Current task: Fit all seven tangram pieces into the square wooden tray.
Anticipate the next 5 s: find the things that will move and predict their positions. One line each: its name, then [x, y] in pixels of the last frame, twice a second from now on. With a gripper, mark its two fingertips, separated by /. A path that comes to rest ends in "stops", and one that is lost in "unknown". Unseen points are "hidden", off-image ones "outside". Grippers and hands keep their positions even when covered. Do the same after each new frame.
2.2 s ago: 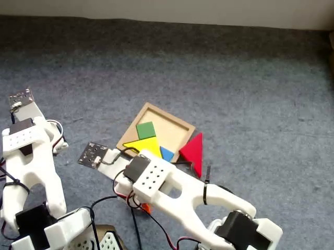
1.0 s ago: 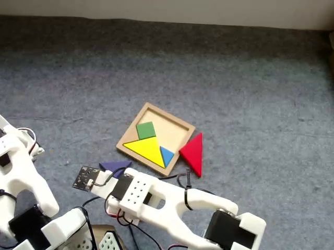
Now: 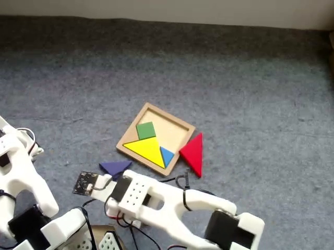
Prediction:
orange parallelogram: hidden [147, 162] [157, 167] [158, 176] [159, 180] stops
small blue triangle: [166, 155] hidden hidden hidden hidden hidden [166, 155] [167, 144] [167, 130] [168, 133] [167, 132]
right gripper: [133, 217]/[137, 207] [148, 170]/[154, 161] [156, 176]/[162, 167] [157, 182]/[165, 172] [158, 180]/[168, 170] [161, 171]/[170, 162] [163, 163]/[173, 155] [164, 147]/[173, 141] [164, 132]/[172, 127] [165, 136]/[173, 131] [167, 138]/[176, 132]

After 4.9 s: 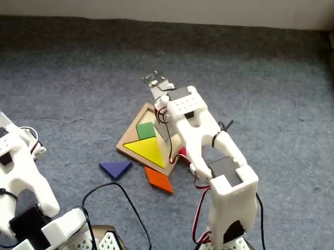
small blue triangle: [167, 133] [166, 131] hidden hidden hidden hidden hidden [169, 128] [169, 128] [168, 136] [167, 146]
right gripper: [165, 139]/[174, 133] [174, 135]/[183, 129] [173, 137]/[183, 131] [171, 140]/[181, 133] [169, 144]/[179, 135] [170, 139]/[180, 132] [173, 133]/[182, 127] [176, 127]/[184, 122] [173, 129]/[181, 124] [169, 132]/[177, 127] [164, 135]/[173, 130]

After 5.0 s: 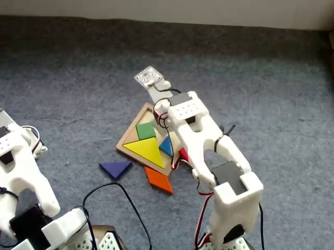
small blue triangle: [167, 146] [166, 141] [166, 136] [163, 133] [161, 132] stops
large red triangle: [194, 154] [194, 154] [194, 154] [194, 154] [194, 154] [194, 154] [194, 154] [192, 155] [189, 155] [187, 156] [180, 156]
right gripper: [164, 135]/[173, 130] [163, 137]/[172, 131] [161, 138]/[171, 131] [159, 138]/[169, 131] [156, 137]/[166, 130] [168, 128]/[177, 121] [185, 146]/[197, 142] [189, 151]/[200, 146] [194, 155]/[203, 150] [198, 160]/[207, 155] [189, 159]/[197, 154]

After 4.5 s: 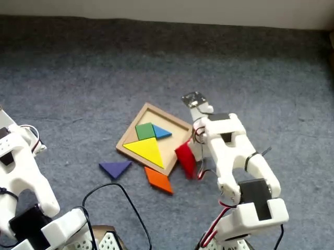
large red triangle: [187, 156] [180, 156] [173, 155] [169, 153] [167, 150] [165, 148] [165, 145] [164, 144] stops
right gripper: [198, 160]/[207, 155] [189, 159]/[197, 154] [180, 158]/[188, 152] [171, 156]/[180, 150] [162, 153]/[171, 147] [159, 150]/[168, 144] [159, 145]/[169, 140] [158, 140]/[167, 135] [157, 137]/[165, 132] [155, 141]/[163, 136] [155, 139]/[163, 134]

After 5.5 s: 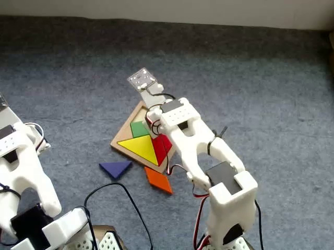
orange parallelogram: [159, 180] [159, 180] [159, 180] hidden hidden hidden [165, 171] [174, 178] hidden [175, 177] [177, 175]
right gripper: [156, 137]/[164, 132] [160, 151]/[168, 145] [163, 164]/[171, 157] [161, 176]/[169, 167] [159, 188]/[167, 176] [161, 187]/[168, 175] [164, 179]/[171, 170] [167, 182]/[177, 171] [168, 188]/[178, 176] [172, 187]/[180, 175] [176, 185]/[182, 174]

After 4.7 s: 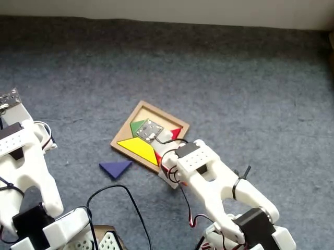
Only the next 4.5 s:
orange parallelogram: [175, 177] [178, 174] [168, 137] hidden hidden [165, 123] stops
right gripper: [174, 186]/[182, 174] [177, 183]/[183, 173] [167, 147]/[174, 136] [162, 137]/[170, 127] [163, 133]/[171, 123] [170, 134]/[178, 124] [187, 153]/[197, 145] [209, 169]/[220, 165] [217, 171]/[229, 170] [217, 170]/[229, 169]
left gripper: [37, 151]/[46, 146] [37, 151]/[46, 146] [37, 151]/[46, 146] [37, 151]/[46, 146] [37, 151]/[46, 146] [37, 151]/[46, 146] [43, 148]/[52, 145] [73, 153]/[82, 156] [109, 164]/[116, 175] [118, 160]/[127, 180]

